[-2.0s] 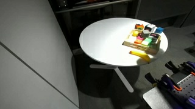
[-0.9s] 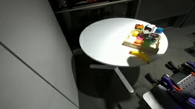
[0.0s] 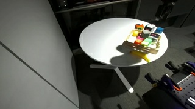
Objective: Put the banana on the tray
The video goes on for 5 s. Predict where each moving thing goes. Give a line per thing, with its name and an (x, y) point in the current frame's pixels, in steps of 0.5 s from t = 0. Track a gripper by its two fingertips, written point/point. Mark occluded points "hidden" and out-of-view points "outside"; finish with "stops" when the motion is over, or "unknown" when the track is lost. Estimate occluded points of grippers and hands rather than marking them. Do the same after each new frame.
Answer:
yellow banana: (141, 55) (141, 55) (141, 55) (141, 55) (141, 55) (141, 55) (141, 55) (142, 51) (143, 47) (144, 43) (147, 40)
black robot gripper: (157, 20)/(165, 18) (150, 37)/(156, 32) (145, 44)/(151, 39) (142, 50)/(148, 45) (139, 56)/(146, 50) (139, 58)/(146, 52) (141, 57)/(144, 52) (142, 53)/(144, 50) (143, 49)/(145, 45) (145, 45)/(146, 41) (148, 42)/(149, 38)

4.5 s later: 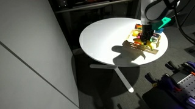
yellow banana: (144, 42) (148, 40) (151, 37) (154, 38) (154, 42) stops
black robot gripper: (145, 45)/(146, 41) (148, 42)/(149, 38) (152, 40)/(153, 36) (153, 39)/(155, 35) (153, 41)/(157, 36) (152, 40)/(158, 35) (152, 39)/(158, 34) (152, 38)/(159, 32) (154, 35)/(163, 29) (155, 31)/(164, 26) (154, 28)/(164, 23)

